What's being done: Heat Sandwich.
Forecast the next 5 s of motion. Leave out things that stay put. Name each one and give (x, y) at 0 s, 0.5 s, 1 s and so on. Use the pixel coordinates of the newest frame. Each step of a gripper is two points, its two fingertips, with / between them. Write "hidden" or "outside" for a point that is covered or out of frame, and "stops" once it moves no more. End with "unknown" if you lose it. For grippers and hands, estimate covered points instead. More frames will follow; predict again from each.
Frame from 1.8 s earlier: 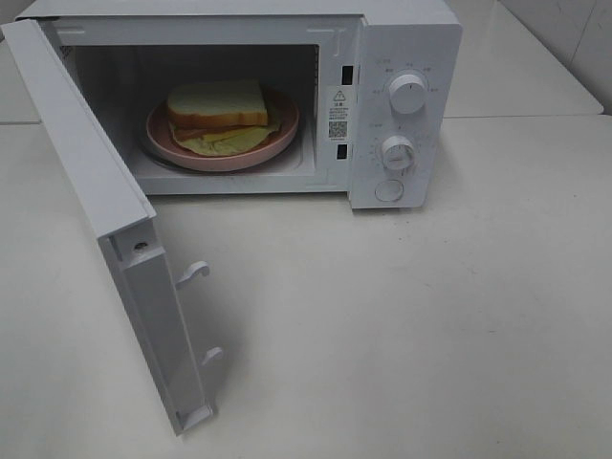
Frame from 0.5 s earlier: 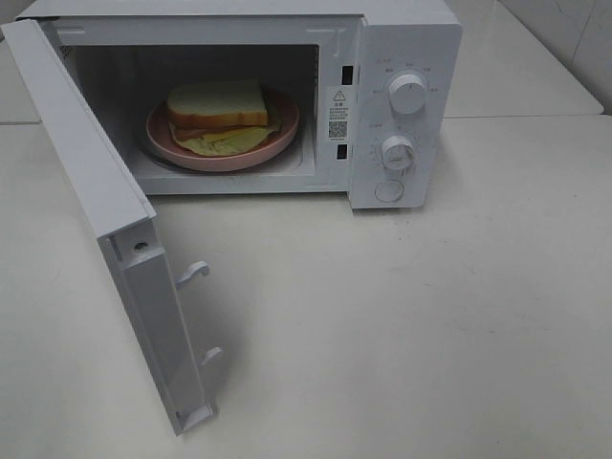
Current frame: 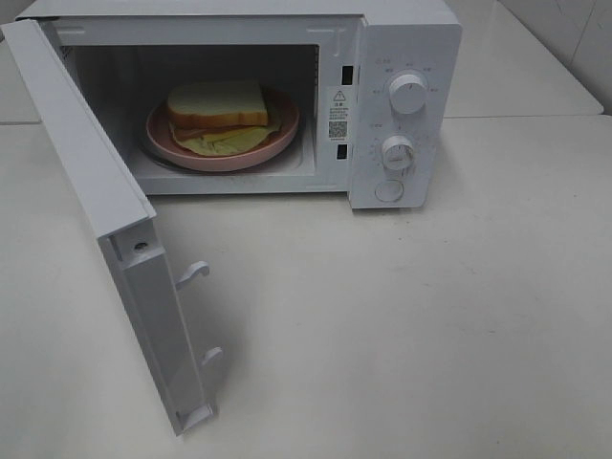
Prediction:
white microwave door: (103, 208) (103, 208) (103, 208) (103, 208) (103, 208) (103, 208) (103, 208) (113, 204) (162, 176) (197, 129) (197, 127)
left gripper: outside outside outside outside outside outside outside (5, 153)/(29, 154) (36, 148)/(98, 147) (100, 124)/(170, 129) (175, 111)/(245, 112)

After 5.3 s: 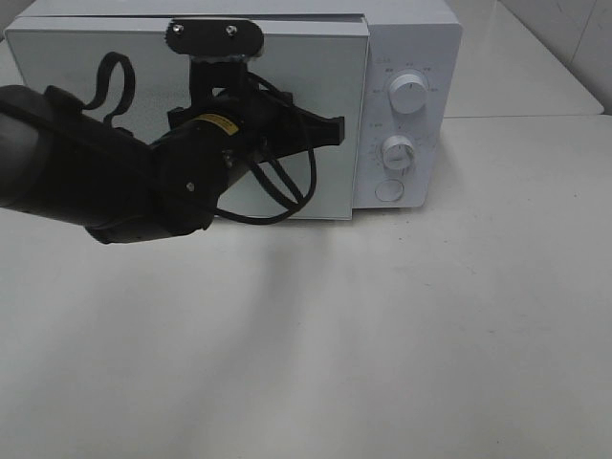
left gripper: (215, 98)/(287, 98) (243, 103)/(314, 105) (255, 112)/(322, 117) (257, 128)/(323, 137) (260, 143)/(323, 157) (283, 187)/(335, 218) (177, 187)/(203, 258) (23, 147)/(55, 229) outside outside outside

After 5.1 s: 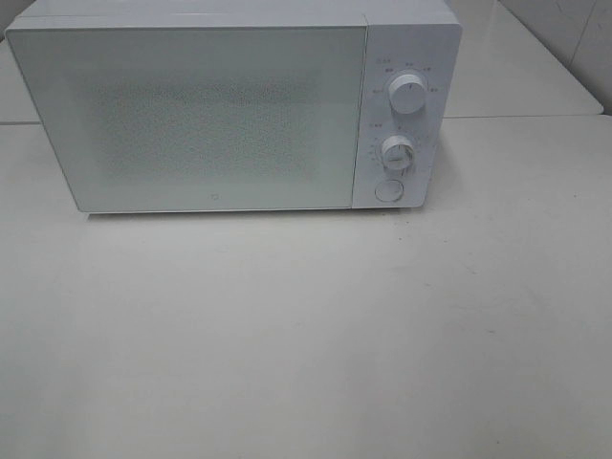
right gripper: outside outside outside outside outside outside outside outside (593, 107)/(610, 94) (550, 140)/(602, 137) (487, 167)/(572, 170)

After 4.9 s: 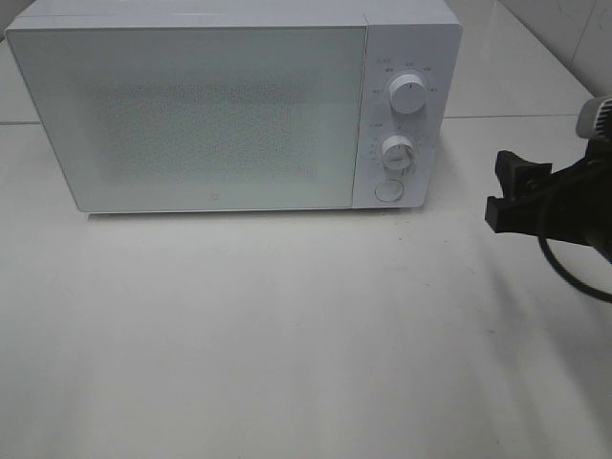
right gripper: (501, 159)/(585, 161) (448, 190)/(537, 197) (429, 199)/(518, 203) (413, 185)/(495, 189) (390, 165)/(463, 168) (370, 154)/(439, 156) (361, 146)/(428, 147) (366, 150)/(423, 151) (384, 153)/(411, 153) (385, 150)/(411, 156) (388, 145)/(408, 161)

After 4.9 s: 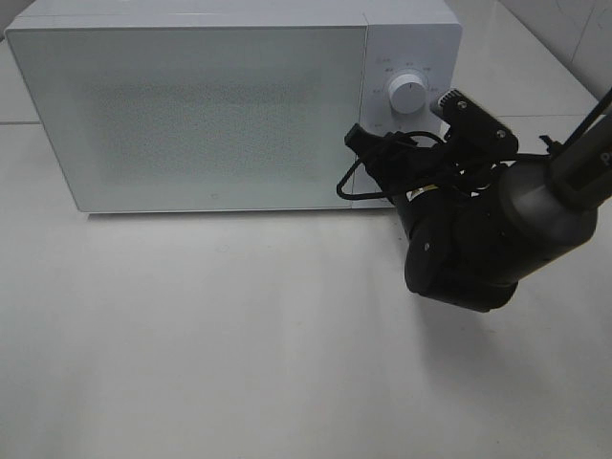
right gripper: (387, 145)/(408, 161) (393, 143)/(403, 163) (398, 140)/(397, 166) (399, 140)/(396, 166) (400, 124)/(393, 182) (401, 120)/(394, 189) (388, 153)/(404, 234) (348, 242)/(373, 281) (391, 343)/(444, 370) (509, 394)/(573, 350) outside

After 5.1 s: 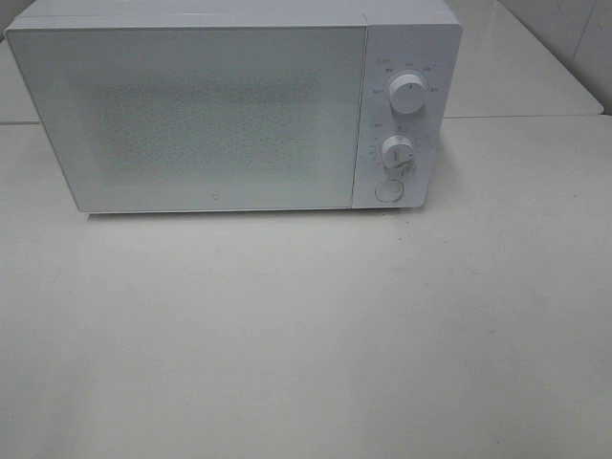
right gripper: outside outside outside outside outside outside outside outside (558, 119)/(610, 117) (506, 164)/(589, 156) (442, 195)/(527, 197)

